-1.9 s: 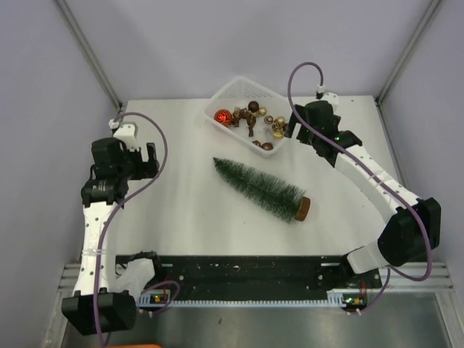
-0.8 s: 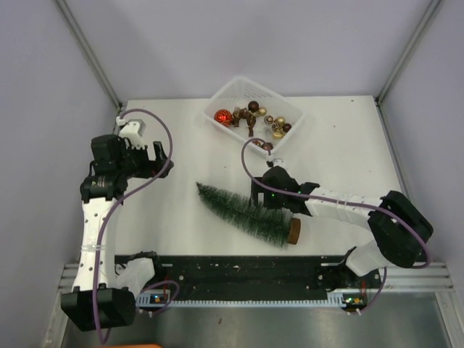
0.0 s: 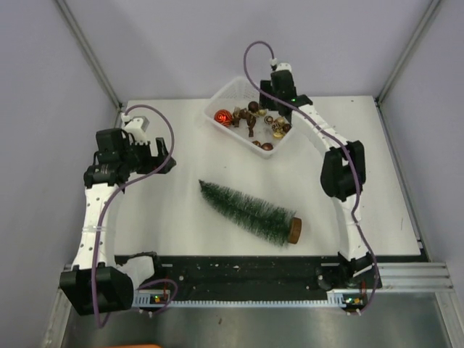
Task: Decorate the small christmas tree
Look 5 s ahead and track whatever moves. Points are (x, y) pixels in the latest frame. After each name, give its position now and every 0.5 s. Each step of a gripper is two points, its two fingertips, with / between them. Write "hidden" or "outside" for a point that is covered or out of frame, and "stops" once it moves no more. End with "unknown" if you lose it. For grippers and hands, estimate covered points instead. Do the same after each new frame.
brown and gold ribbon garland: (244, 119) (244, 119) (244, 119) (244, 119) (244, 119) (243, 119) (243, 127) (246, 134) (247, 136) (243, 136) (243, 140)
wire light string with clear battery box: (262, 130) (262, 130) (262, 130) (262, 130) (262, 130) (259, 127) (254, 121) (252, 127) (251, 131) (249, 132) (238, 116)
dark brown bauble: (253, 107) (253, 107) (253, 107) (253, 107) (253, 107) (250, 110) (253, 134) (254, 138) stops
robot's left gripper: (152, 161)/(175, 162) (155, 163)/(176, 163) (155, 163)/(176, 164) (153, 164)/(175, 165) (150, 163)/(173, 165) (148, 162)/(172, 165) (150, 159)/(173, 163) (164, 128)/(186, 135) (196, 100)/(212, 113) (209, 95)/(223, 113) (223, 80)/(223, 80)
robot's right gripper: (260, 103)/(275, 102) (256, 116)/(267, 114) (253, 118)/(263, 117) (253, 122)/(260, 120) (252, 125)/(256, 124) (252, 124)/(252, 123) (251, 94)/(251, 94) (250, 108)/(250, 108) (248, 113)/(249, 113) (246, 116)/(246, 116) (251, 110)/(252, 110)

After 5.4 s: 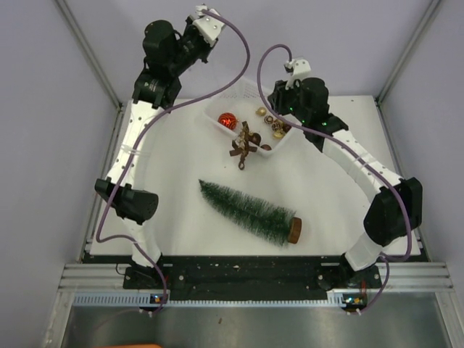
brown and gold ribbon garland: (243, 144) (241, 137) (225, 135) (223, 133) (227, 136) (236, 154) (236, 155) (239, 157) (241, 155) (239, 153) (237, 152)
wire light string with clear battery box: (228, 102) (240, 75) (223, 80) (214, 82) (208, 80) (221, 89) (223, 94) (225, 97) (226, 97) (225, 99) (222, 92)
dark brown bauble: (254, 138) (247, 133) (231, 135) (229, 132) (232, 134) (241, 154) (240, 155) (244, 157) (245, 156) (244, 154) (248, 152)
robot's left gripper: (218, 28)/(218, 28) (216, 6)/(216, 6) outside outside outside outside (224, 5)/(224, 5) (227, 11)/(227, 11) (223, 10)/(223, 10) (225, 12)/(225, 12) (218, 6)/(218, 6)
robot's right gripper: (269, 97)/(277, 95) (273, 115)/(288, 112) (266, 132)/(283, 130) (239, 144)/(255, 136) (241, 136)/(257, 132) (259, 129)/(277, 125) (244, 140)/(255, 138) (248, 136)/(254, 136) (248, 146)/(250, 147) (243, 147)/(243, 147) (249, 144)/(249, 144)

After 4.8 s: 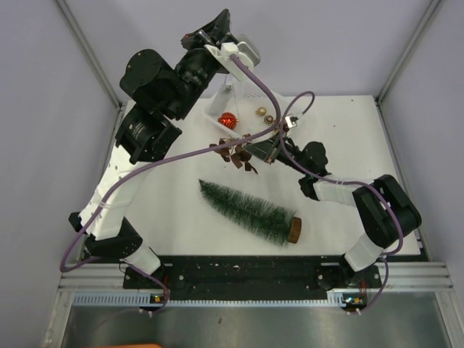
brown and gold ribbon garland: (235, 152) (241, 152) (260, 135) (268, 127) (270, 127) (266, 132) stops
wire light string with clear battery box: (223, 100) (220, 76) (128, 96) (117, 120) (159, 125) (227, 109) (210, 154) (243, 150) (230, 167) (224, 174) (245, 162)
dark brown bauble: (243, 154) (259, 148) (268, 132) (264, 130) (258, 132) (256, 132) (256, 132) (256, 132) (256, 132) hidden hidden
robot's left gripper: (224, 11)/(224, 11) outside outside outside (127, 3)/(127, 3) (195, 40)/(195, 40) (217, 84)/(217, 84) (229, 107)/(229, 107) (232, 111)/(232, 111) (234, 112)/(234, 112) (235, 116)/(235, 116)
robot's right gripper: (244, 146)/(244, 146) (262, 139)/(262, 139) (270, 120)/(270, 120) (265, 81)/(266, 81) (257, 110)/(271, 115) (277, 98)/(296, 94) (260, 144)/(276, 134) (252, 130)/(267, 110) (235, 136)/(243, 119) (233, 131)/(239, 119) (231, 125)/(233, 122)

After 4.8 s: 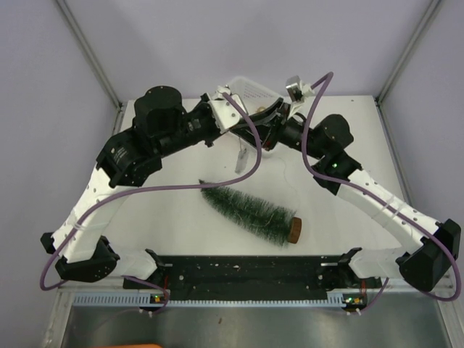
wire light string with clear battery box: (243, 161) (250, 163) (255, 163) (217, 115) (256, 150) (237, 134) (209, 127) (214, 147) (228, 144) (230, 146) (222, 165)
robot's left gripper: (235, 114)/(235, 114) (233, 120)/(233, 120) (221, 106)/(221, 106) (215, 76)/(215, 76) (223, 89)/(223, 89) (225, 91)/(225, 91) (224, 91)/(224, 91) stops
robot's right gripper: (231, 127)/(233, 122) (235, 125)/(235, 125) (254, 126)/(254, 126) (266, 122)/(274, 113) (245, 131)/(251, 122) (240, 158)/(245, 147) (233, 159)/(245, 145) (229, 157)/(243, 144) (223, 155)/(238, 141) (212, 154)/(226, 141) (215, 163)/(218, 158)

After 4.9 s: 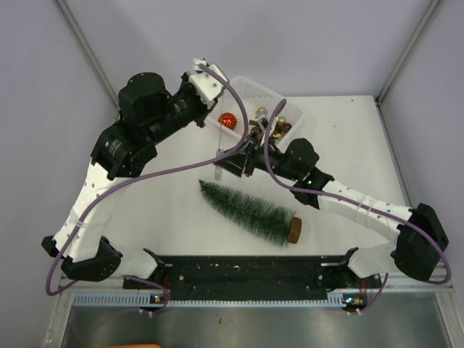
wire light string with clear battery box: (220, 164) (237, 177) (281, 130) (288, 89) (288, 115) (287, 142) (283, 164) (272, 206) (242, 223) (242, 221) (250, 231)
robot's left gripper: (221, 91)/(221, 91) (221, 90)/(221, 90) (212, 92)/(212, 93) (182, 54)/(195, 61) (162, 54)/(162, 54) (157, 42)/(157, 42) outside (130, 123)/(130, 123) (169, 165)/(169, 165) (179, 171)/(179, 171) (179, 176)/(179, 176)
robot's right gripper: (214, 160)/(217, 156) (233, 173)/(234, 168) (282, 116)/(286, 113) (292, 80)/(297, 76) (291, 115)/(296, 112) (285, 151)/(287, 148) (296, 124)/(296, 116) (273, 195)/(273, 191) (263, 232)/(267, 229) (276, 231)/(290, 228) (286, 225)/(301, 225)

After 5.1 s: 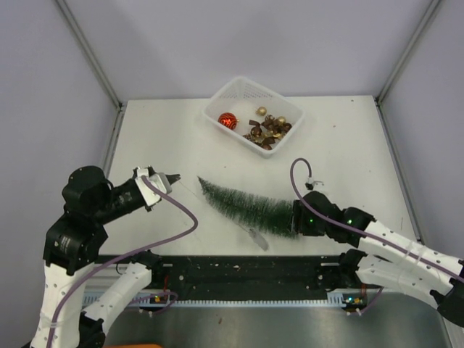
small green christmas tree: (254, 210) (256, 209) (257, 209) (257, 209) (258, 206) (272, 189) (287, 166) (326, 141) (277, 139) (262, 148) (245, 158)
white plastic basket: (253, 116) (253, 116) (253, 116) (253, 116) (253, 116) (253, 116) (253, 116) (253, 116) (229, 116) (222, 117) (222, 117)
red bauble: (228, 121) (228, 121) (228, 121) (228, 121) (228, 121) (228, 121) (228, 121) (228, 121) (213, 116) (203, 106) (203, 106)
brown and gold ribbon garland: (266, 132) (266, 132) (266, 132) (266, 132) (266, 132) (266, 132) (266, 132) (266, 132) (235, 135) (223, 135) (223, 135)
wire light string with clear battery box: (252, 234) (183, 222) (179, 227) (181, 228) (182, 228) (183, 227) (183, 226) (182, 231) (190, 235) (193, 234) (196, 231)
small gold bauble: (262, 112) (262, 112) (262, 112) (262, 112) (262, 112) (262, 112) (262, 112) (262, 112) (248, 117) (242, 120) (242, 120)
dark brown bauble: (256, 132) (256, 132) (256, 132) (256, 132) (256, 132) (256, 132) (256, 132) (256, 132) (230, 134) (218, 131) (218, 131)
robot's left gripper: (179, 176)/(179, 176) (184, 179)/(184, 179) (183, 181)/(183, 181) (179, 183)/(179, 183) (177, 183)/(177, 183) (178, 182)/(178, 182) (170, 180)/(170, 180) (149, 176)/(149, 176) (164, 182)/(164, 182) (177, 173)/(177, 173) (178, 173)/(178, 173)
robot's right gripper: (289, 226)/(303, 227) (304, 218)/(304, 218) (308, 215)/(325, 215) (299, 213)/(314, 214) (307, 214)/(312, 214) (325, 189)/(331, 189) (342, 161)/(349, 160) (359, 136)/(366, 135) (317, 124)/(324, 122) (319, 144)/(326, 143) (279, 142)/(285, 141)

